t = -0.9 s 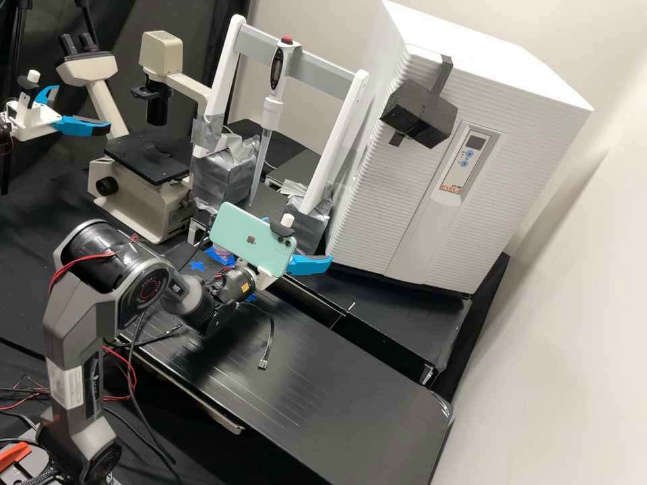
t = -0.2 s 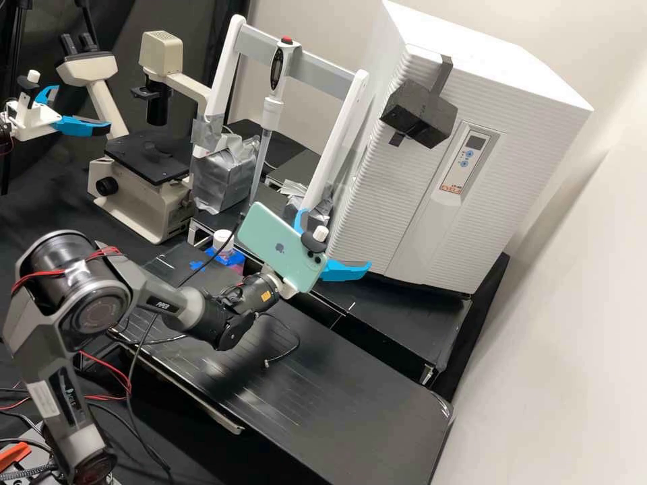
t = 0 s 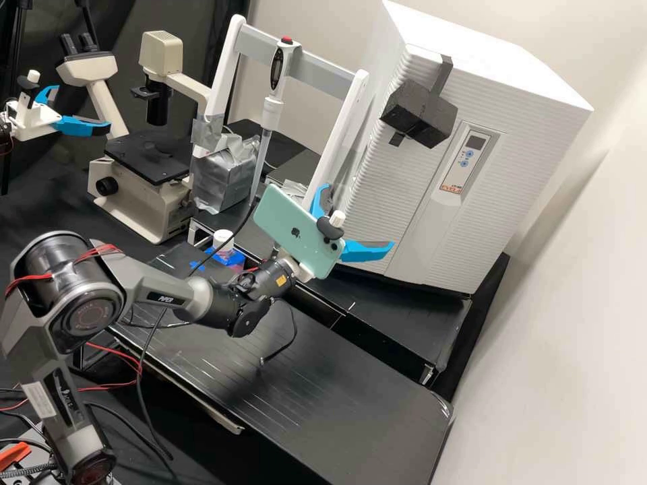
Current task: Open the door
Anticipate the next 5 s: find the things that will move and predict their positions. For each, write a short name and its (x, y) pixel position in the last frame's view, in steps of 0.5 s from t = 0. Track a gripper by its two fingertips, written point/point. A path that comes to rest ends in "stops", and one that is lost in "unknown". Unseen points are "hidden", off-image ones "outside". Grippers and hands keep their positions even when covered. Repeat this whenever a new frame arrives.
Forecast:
white ribbed incubator door: (452, 174) (452, 174) (452, 174) (452, 174) (452, 174) (452, 174) (452, 174) (453, 175) (457, 181) (469, 196) (482, 210)
right gripper: (331, 185)/(394, 244) (349, 155)/(414, 214) (354, 152)/(419, 208) (359, 153)/(418, 202) (365, 155)/(415, 195) (368, 155)/(405, 185) (368, 156)/(401, 180) (369, 158)/(399, 179) (376, 171)/(401, 191) (394, 205)/(410, 222) (400, 237)/(410, 250)

